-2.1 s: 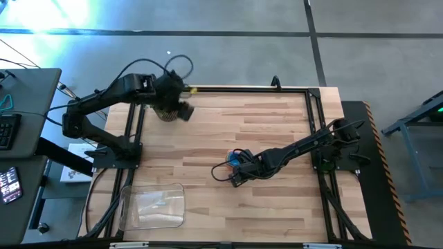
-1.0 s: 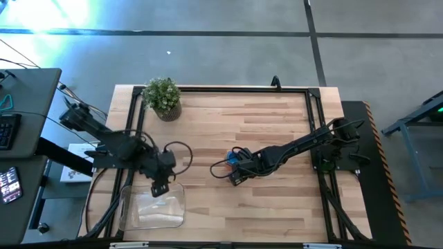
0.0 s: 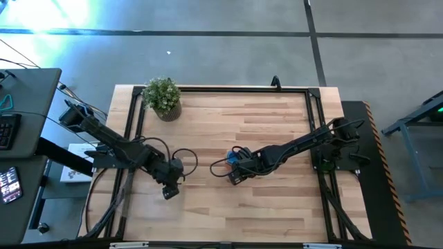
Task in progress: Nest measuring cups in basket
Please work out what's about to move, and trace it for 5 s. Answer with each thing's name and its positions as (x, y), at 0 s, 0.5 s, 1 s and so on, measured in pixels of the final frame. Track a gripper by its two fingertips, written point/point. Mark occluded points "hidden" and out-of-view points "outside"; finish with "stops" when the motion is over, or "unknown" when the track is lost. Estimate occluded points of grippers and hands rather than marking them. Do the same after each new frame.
clear plastic basket: (157, 198) (161, 193) (164, 188) (170, 181) (173, 176) stops
nested measuring cups with blue top: (239, 158) (239, 158) (239, 157) (239, 156) (239, 155) (233, 151) (222, 144) (212, 135) (203, 132) (195, 130) (183, 139)
robot's left gripper: (172, 182)/(175, 190) (178, 188)/(181, 196) (186, 180)/(189, 188) (193, 171)/(195, 179) (197, 172)/(199, 179) (195, 164)/(196, 173) (185, 148)/(187, 156) (175, 137)/(178, 145) (174, 136)/(176, 143) (169, 133)/(170, 140) (159, 135)/(160, 142)
robot's right gripper: (238, 174)/(243, 172) (238, 174)/(243, 172) (238, 174)/(242, 171) (237, 172)/(242, 170) (237, 171)/(242, 169) (231, 169)/(236, 166) (223, 160)/(228, 157) (214, 148)/(218, 145) (201, 145)/(204, 141) (196, 143)/(199, 140) (183, 156)/(186, 152)

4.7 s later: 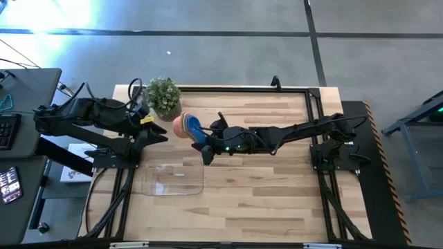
clear plastic basket: (173, 176) (173, 176) (173, 176) (173, 176) (173, 176) (173, 176) (173, 176) (173, 176) (179, 179) (186, 180) (188, 180)
nested measuring cups with blue top: (192, 129) (177, 146) (172, 162) (173, 164) (175, 161) (177, 160) (178, 160) (180, 160) (181, 163) (184, 167) (185, 169)
robot's left gripper: (166, 132)/(168, 139) (154, 135)/(157, 142) (150, 134)/(153, 141) (150, 134)/(154, 140) (136, 142)/(141, 147) (132, 151)/(139, 156) (130, 154)/(138, 159) (131, 155)/(140, 161) (138, 159)/(146, 165) (146, 163)/(154, 167) (146, 160)/(154, 165)
robot's right gripper: (194, 144)/(197, 141) (179, 161)/(182, 157) (179, 175)/(182, 170) (181, 176)/(184, 171) (181, 172)/(184, 168) (185, 172)/(188, 168) (185, 173)/(188, 168) (186, 173)/(189, 169) (188, 175)/(191, 171) (191, 180)/(194, 176) (193, 182)/(197, 178)

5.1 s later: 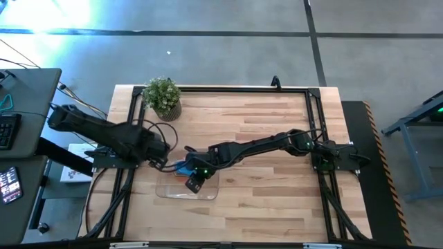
nested measuring cups with blue top: (186, 169) (188, 173) (191, 176) (193, 178) (195, 179) stops
robot's left gripper: (146, 157)/(154, 162) (157, 142)/(165, 147) (161, 130)/(168, 136) (162, 130)/(169, 135) (162, 130)/(169, 135) (162, 130)/(168, 137) (164, 131)/(164, 140) (164, 136)/(161, 145) (168, 139)/(166, 148) (172, 137)/(173, 144) (171, 131)/(173, 139)
robot's right gripper: (193, 182)/(196, 178) (193, 181)/(195, 177) (198, 185)/(198, 179) (204, 185)/(205, 179) (204, 186)/(205, 178) (198, 179)/(200, 170) (195, 156)/(197, 146) (225, 129)/(228, 118) (269, 122)/(271, 110) (312, 111)/(313, 100) (316, 131)/(313, 121)

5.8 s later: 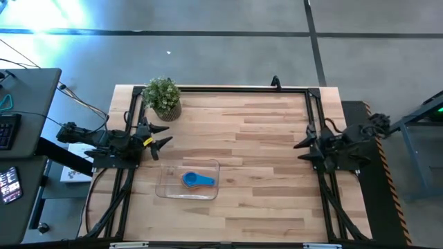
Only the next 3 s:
robot's right gripper: (298, 157)/(294, 148) (283, 162)/(281, 154) stops

